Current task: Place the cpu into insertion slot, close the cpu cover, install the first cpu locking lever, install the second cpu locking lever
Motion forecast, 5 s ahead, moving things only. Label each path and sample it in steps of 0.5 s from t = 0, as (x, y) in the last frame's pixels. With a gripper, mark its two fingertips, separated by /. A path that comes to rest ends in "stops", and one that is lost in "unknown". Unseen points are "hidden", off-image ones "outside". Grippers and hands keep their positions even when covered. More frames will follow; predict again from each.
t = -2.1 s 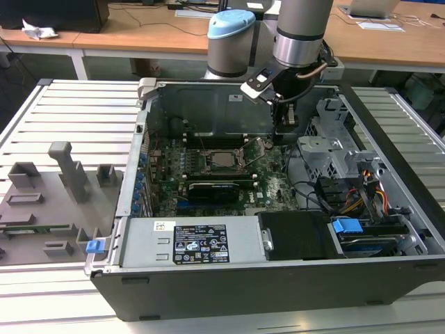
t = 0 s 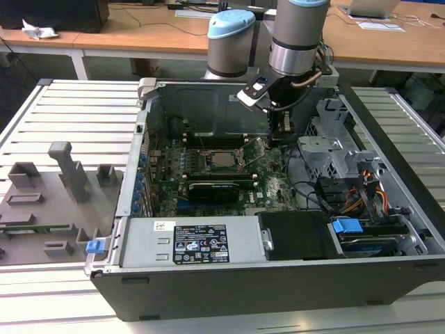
metal cpu socket cover: (251, 152) (250, 152) (249, 151) (248, 150) (246, 150) (245, 150) (243, 150) (242, 149) (240, 149) (238, 149) (231, 154)
gripper: (273, 148)/(273, 148) (269, 150)/(269, 149) (264, 150)/(264, 150) (262, 150)/(262, 150) (260, 150)/(260, 150) (257, 150)/(257, 150) (256, 150)/(256, 150) (254, 150)/(254, 150) (251, 150)/(250, 150) (247, 151)/(247, 150) (241, 153)/(241, 152)

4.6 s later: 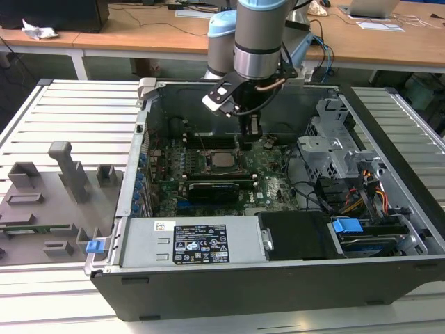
metal cpu socket cover: (238, 149) (230, 156) (225, 160) stops
gripper: (246, 151)/(246, 151) (240, 153)/(240, 153) (233, 155)/(233, 155) (231, 156)/(230, 156) (229, 157)/(229, 156) (225, 158)/(225, 158) (220, 160)/(220, 159) (217, 161)/(217, 161) (217, 162)/(217, 161) (217, 160)/(217, 160) (221, 159)/(220, 159)

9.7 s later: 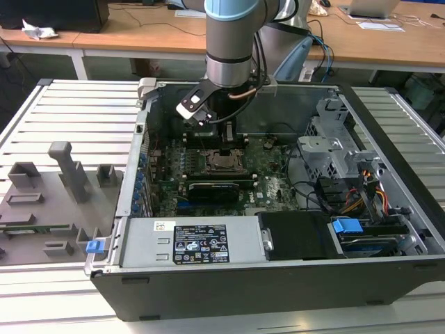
gripper: (225, 156)/(225, 156) (225, 156)/(225, 155) (225, 154)/(225, 154) (225, 154)/(225, 154) (225, 153)/(225, 153) (226, 147)/(226, 147) (227, 140)/(227, 140) stops

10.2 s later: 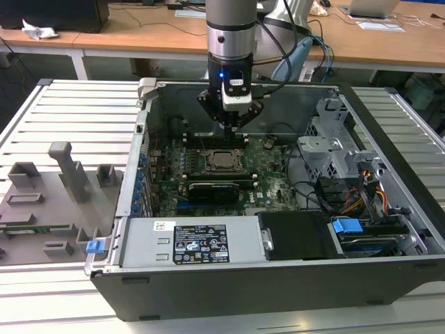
gripper: (230, 141)/(229, 141) (230, 140)/(230, 140) (230, 140)/(230, 140) (231, 140)/(230, 140) (229, 140)/(229, 140) (226, 139)/(225, 139) (223, 140)/(223, 140) (222, 140)/(221, 140) stops

